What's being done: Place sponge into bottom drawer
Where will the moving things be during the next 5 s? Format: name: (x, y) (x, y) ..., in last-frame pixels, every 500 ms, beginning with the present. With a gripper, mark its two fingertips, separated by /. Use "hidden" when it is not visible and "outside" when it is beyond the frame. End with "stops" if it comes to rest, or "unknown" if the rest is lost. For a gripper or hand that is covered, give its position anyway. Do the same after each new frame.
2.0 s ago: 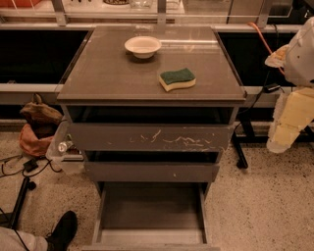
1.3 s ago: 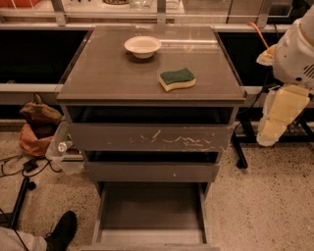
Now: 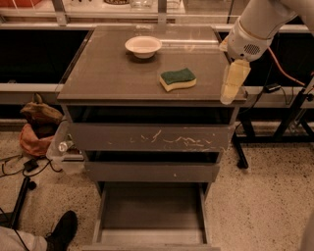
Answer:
green and yellow sponge: (178, 79) (178, 79) (178, 79) (178, 79) (178, 79) (178, 79) (178, 79) (177, 77) (180, 75) (183, 74) (185, 75)
robot gripper with yellow fingers: (225, 102)/(219, 47) (212, 96)/(207, 44) (198, 92)/(192, 43) (190, 92)/(184, 46) (185, 92)/(179, 53) (181, 92)/(175, 61) (176, 93)/(170, 70) (173, 86)/(170, 68) (176, 83)/(173, 65) (180, 82)/(177, 64) (182, 82)/(179, 65)

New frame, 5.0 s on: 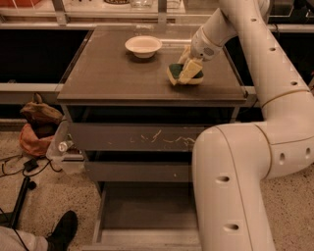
green and yellow sponge: (185, 75) (193, 57) (209, 44) (198, 68) (193, 79) (184, 100) (172, 131) (169, 137) (162, 153) (156, 168) (150, 182)
robot gripper with yellow fingers: (182, 82)/(179, 65) (189, 66)/(186, 45) (203, 54)/(201, 28) (194, 80)/(191, 53) (189, 90)/(186, 64) (181, 111)/(177, 84) (171, 143)/(166, 116) (168, 149)/(163, 121) (161, 165)/(156, 139) (154, 179)/(151, 154) (147, 193)/(146, 169)

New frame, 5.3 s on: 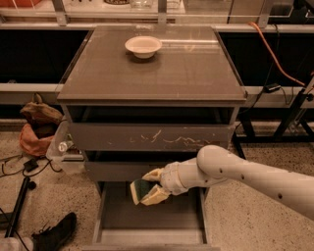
green and yellow sponge: (145, 192) (149, 190) (154, 189) (156, 203) (156, 208) (155, 212) (154, 215) (154, 216) (154, 216) (155, 215) (154, 223)
robot gripper with yellow fingers: (143, 202)/(143, 178) (145, 199)/(146, 178) (150, 197)/(152, 178) (151, 211)/(155, 193) (151, 216)/(156, 199) (150, 219)/(155, 203) (148, 223)/(153, 206) (148, 224)/(153, 207) (148, 224)/(153, 207) (147, 222)/(155, 204) (150, 232)/(161, 198)

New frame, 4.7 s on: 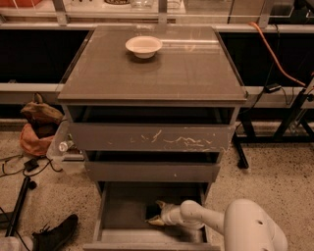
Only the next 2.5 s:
green and yellow sponge: (155, 214) (154, 221) (153, 218) stops
robot gripper with yellow fingers: (147, 221)/(156, 201) (150, 233)/(161, 198) (149, 237)/(161, 199) (159, 231)/(176, 193) (180, 218)/(209, 183) (194, 210)/(231, 177)

